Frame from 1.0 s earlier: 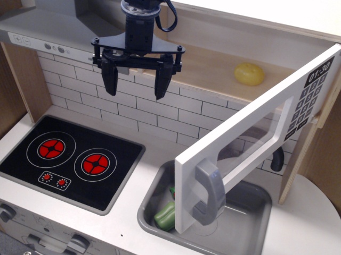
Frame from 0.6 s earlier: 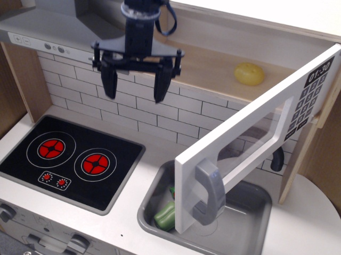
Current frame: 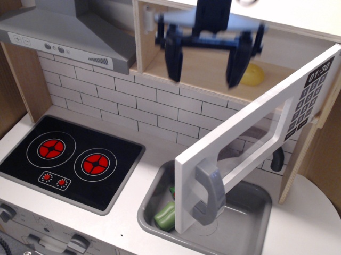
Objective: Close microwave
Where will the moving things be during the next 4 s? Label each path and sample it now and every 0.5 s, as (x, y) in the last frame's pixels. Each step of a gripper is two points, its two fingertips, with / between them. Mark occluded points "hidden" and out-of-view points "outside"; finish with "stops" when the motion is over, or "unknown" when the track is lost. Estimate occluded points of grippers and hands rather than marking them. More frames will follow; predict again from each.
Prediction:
white microwave door: (258, 135) (258, 135) (258, 135) (247, 119) (229, 91) (228, 71) (231, 62) (232, 60) (232, 59)
black robot gripper: (176, 82)/(231, 88) (235, 84)/(302, 89) (293, 159)/(340, 166) (232, 153)/(292, 158) (169, 130)/(219, 132) (156, 96)/(200, 102) (168, 78)/(209, 83) (173, 75)/(212, 81) (174, 72)/(211, 78)

